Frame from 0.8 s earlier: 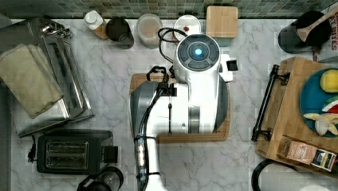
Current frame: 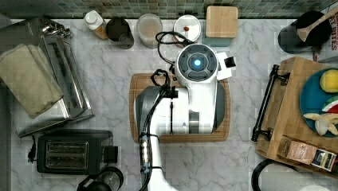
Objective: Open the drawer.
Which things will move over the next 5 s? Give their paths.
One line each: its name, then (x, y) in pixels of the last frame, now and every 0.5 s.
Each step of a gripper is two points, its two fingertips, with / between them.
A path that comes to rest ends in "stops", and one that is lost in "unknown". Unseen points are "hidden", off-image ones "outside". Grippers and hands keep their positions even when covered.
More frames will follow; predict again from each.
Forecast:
wooden drawer with black handle: (301, 112) (301, 112) (301, 112) (301, 112) (301, 112) (301, 112) (301, 112) (301, 112) (301, 112) (301, 112) (291, 109)
gripper: (205, 87)/(183, 74) (229, 80)/(205, 74) (277, 98)/(254, 86) (291, 107)/(268, 95) (281, 105)/(258, 97) (279, 95)/(255, 87) (273, 98)/(251, 91) (270, 102)/(249, 95) (268, 105)/(248, 97) (268, 105)/(248, 95) (267, 105)/(249, 94)

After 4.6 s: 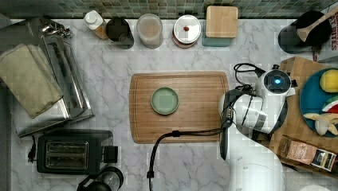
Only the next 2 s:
wooden drawer with black handle: (301, 112) (288, 108) (276, 104) (266, 101) (259, 99)
gripper: (268, 105)/(249, 95) (266, 105)/(248, 93) (242, 95)/(225, 83) (217, 86)/(200, 75) (216, 86)/(199, 74)

